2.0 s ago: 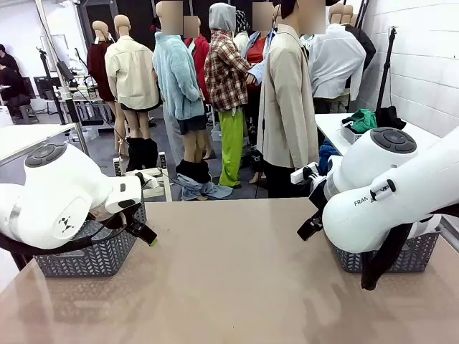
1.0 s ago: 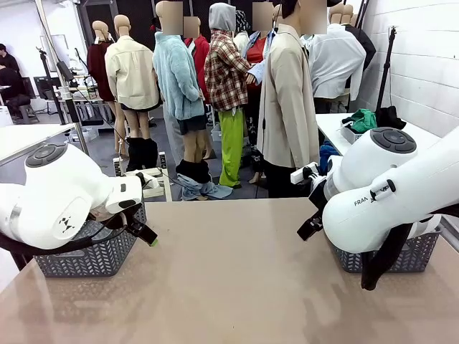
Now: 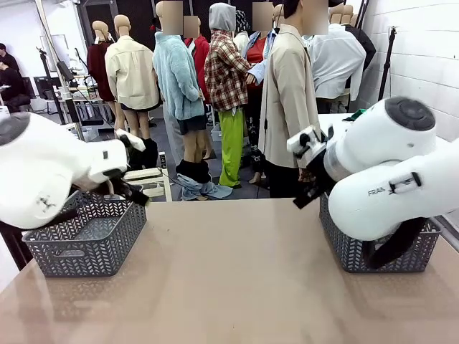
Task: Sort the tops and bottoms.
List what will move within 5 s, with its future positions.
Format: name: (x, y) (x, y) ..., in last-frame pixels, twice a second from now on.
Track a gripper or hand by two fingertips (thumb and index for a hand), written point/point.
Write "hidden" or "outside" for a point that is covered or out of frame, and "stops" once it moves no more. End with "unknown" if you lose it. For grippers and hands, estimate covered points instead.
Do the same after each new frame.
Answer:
white perforated plastic basket: hidden (367, 134) (367, 134) (367, 135) (350, 128) (293, 138) (252, 158) (240, 181) (231, 188) (229, 195) (229, 203)
navy top: hidden hidden hidden hidden hidden hidden hidden hidden (247, 183) (246, 197) (244, 215)
navy bottoms: hidden hidden hidden hidden hidden hidden (251, 155) (248, 170) (240, 179) (236, 196) (232, 216)
green drawstring shorts: (361, 120) (361, 120) (361, 120) (361, 119) (349, 111) hidden (252, 137) (247, 149) (229, 173) (224, 200) (223, 228)
black garment: hidden (389, 120) (389, 120) (388, 119) (369, 111) (294, 121) (248, 141) (236, 160) (225, 204) (223, 223) (224, 235)
hand on the left: (310, 176)/(305, 183) (339, 139)/(338, 148) (368, 130)/(371, 138) (378, 129)/(382, 136) (346, 123)/(350, 129) (262, 126)/(262, 136) (213, 141)/(212, 155) (195, 156)/(196, 171) (187, 168)/(186, 186) (183, 184)/(181, 204) (180, 202)/(177, 222)
hand on the right: outside (324, 113)/(329, 115) outside outside (335, 106)/(342, 111) (306, 118)/(315, 125) (287, 139)/(294, 151) (284, 158)/(292, 172) (269, 156)/(283, 175) (271, 172)/(284, 196) (278, 194)/(289, 223)
robot's left gripper: (149, 205)/(127, 191) (80, 179)/(52, 169) (17, 205)/outside (12, 211)/outside stops
robot's right gripper: (320, 187)/(296, 206) (387, 127)/(353, 142) outside/(447, 139) outside/(452, 155) outside/(454, 151) stops

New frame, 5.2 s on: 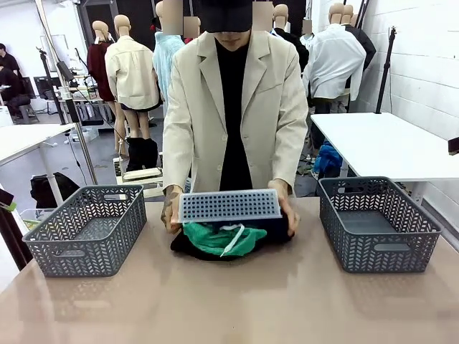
white perforated plastic basket: (229, 206) (227, 188) (224, 169) (222, 156) (220, 163) (280, 152) (340, 142) (364, 139) stops
navy top: (244, 222) (242, 218) (240, 214) stops
navy bottoms: (231, 224) (229, 220) (228, 216) stops
hand on the left: (179, 209)/(176, 229) (181, 181)/(178, 199) (183, 153)/(180, 168) (186, 132)/(182, 144) (192, 137)/(184, 145) (271, 137)/(270, 145) (351, 137)/(356, 144) (379, 141)/(387, 147) (308, 170)/(307, 177) (214, 193)/(209, 201) outside
hand on the right: (281, 203)/(290, 234) (276, 180)/(284, 205) (270, 157)/(278, 176) (265, 141)/(272, 154) (263, 152)/(271, 161) (306, 142)/(314, 146) (350, 132)/(357, 130) (364, 128)/(373, 125) (345, 142)/(353, 140) (304, 177)/(308, 180) (286, 195)/(290, 200)

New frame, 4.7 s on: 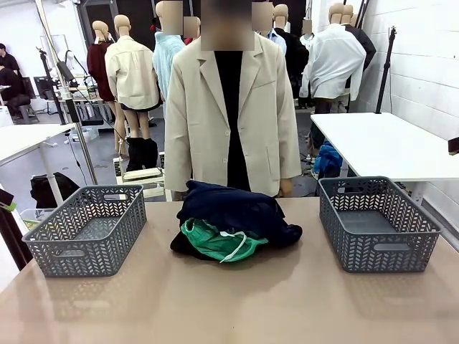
robot's left gripper: (12, 209)/outside (12, 209)/outside (38, 163)/(8, 152) (120, 140)/(105, 119) (100, 135)/(82, 115) (172, 148)/(165, 130) (193, 172)/(193, 158) (205, 185)/(207, 170) (205, 202)/(208, 188) (207, 204)/(208, 193) (207, 199)/(208, 195)

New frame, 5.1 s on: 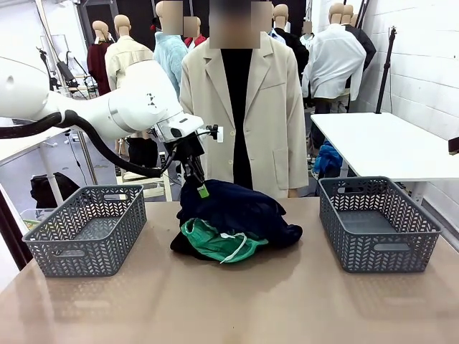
navy top: (237, 209) (234, 201) (200, 151) (166, 100) (173, 84) (166, 70) (167, 72) (168, 72) (168, 72) (168, 72) (183, 72)
hand on the right: (290, 196)/(293, 201) (290, 196)/(293, 201) (290, 196)/(294, 201) (290, 196)/(294, 201) (294, 195)/(300, 200) (305, 183)/(312, 192) (336, 147)/(347, 149) (345, 141)/(358, 138) (340, 139)/(354, 136) (342, 141)/(355, 140) (344, 145)/(356, 145)
robot's left gripper: (207, 197)/(207, 195) (204, 181)/(205, 180) (181, 109)/(181, 107) outside outside outside stops

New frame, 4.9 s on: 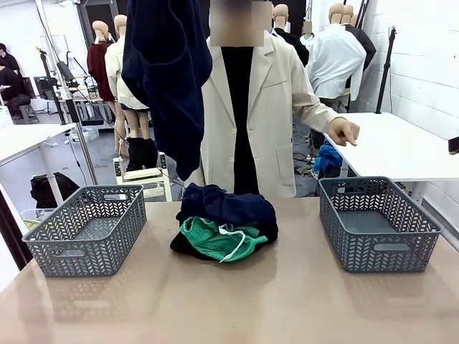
navy top: (167, 72) (248, 72) (328, 72) (342, 74) (340, 79) (377, 98) (387, 148) (383, 181) (377, 199) (372, 214) (373, 220)
robot's left gripper: outside outside outside outside outside outside (393, 94)/(391, 93) (388, 129)/(386, 128) (386, 140)/(385, 138) (367, 196)/(366, 195) (371, 218)/(368, 215)

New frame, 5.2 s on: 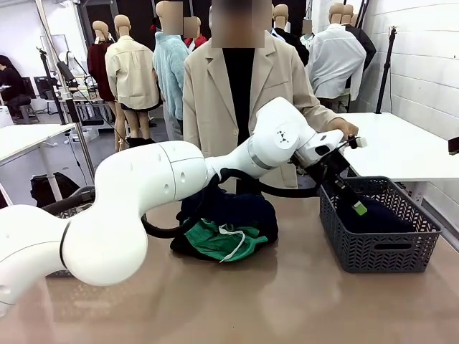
hand on the right: (344, 144)/(355, 145) (344, 143)/(354, 145) (335, 151)/(345, 155) (314, 175)/(323, 178) (296, 194)/(303, 197) (290, 196)/(294, 201) stops
robot's left gripper: (370, 215)/(364, 210) (368, 189)/(356, 178) (350, 157)/(331, 145) (356, 162)/(338, 150) (310, 105)/(287, 96) (247, 115)/(221, 109) (231, 138)/(204, 133) (187, 135)/(159, 129) (85, 180)/(52, 180) (77, 190)/(45, 192) (78, 189)/(46, 190)
robot's right gripper: outside/(454, 151) outside/(454, 151) outside/(454, 151) outside/(454, 151) outside/(455, 151) outside/(455, 151) outside/(455, 151) outside/(455, 151) outside/(455, 151) outside/(455, 151) outside/(420, 103)

